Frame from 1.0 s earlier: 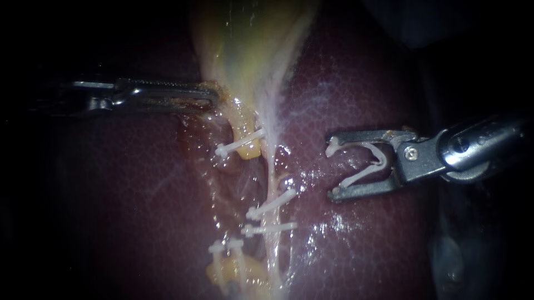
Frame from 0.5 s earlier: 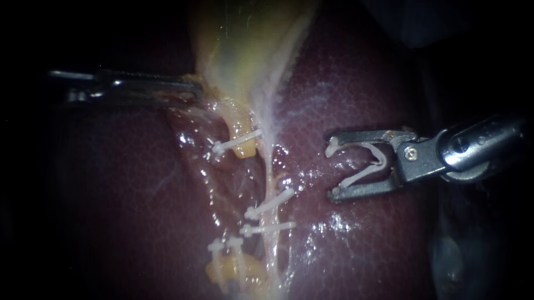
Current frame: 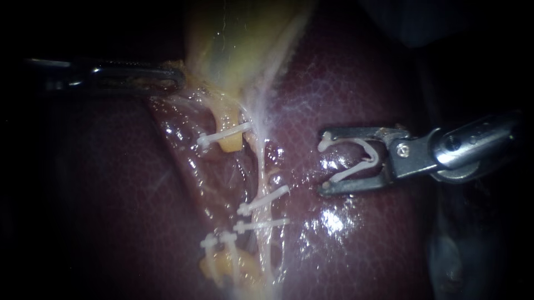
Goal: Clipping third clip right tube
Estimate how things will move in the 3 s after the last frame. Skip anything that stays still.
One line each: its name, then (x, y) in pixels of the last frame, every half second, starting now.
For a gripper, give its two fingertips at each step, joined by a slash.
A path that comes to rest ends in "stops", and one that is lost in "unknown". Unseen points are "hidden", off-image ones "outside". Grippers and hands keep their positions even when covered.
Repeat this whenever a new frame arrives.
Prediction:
white surgical clip: (350, 159) (310, 156) (288, 163) (266, 170) (258, 165) (254, 158) (250, 150)
right gripper: (320, 133)/(319, 191) (289, 133)/(272, 182) (267, 143)/(255, 186) (245, 154)/(238, 190) (235, 153)/(231, 181) (229, 150)/(227, 170) (223, 147)/(224, 158)

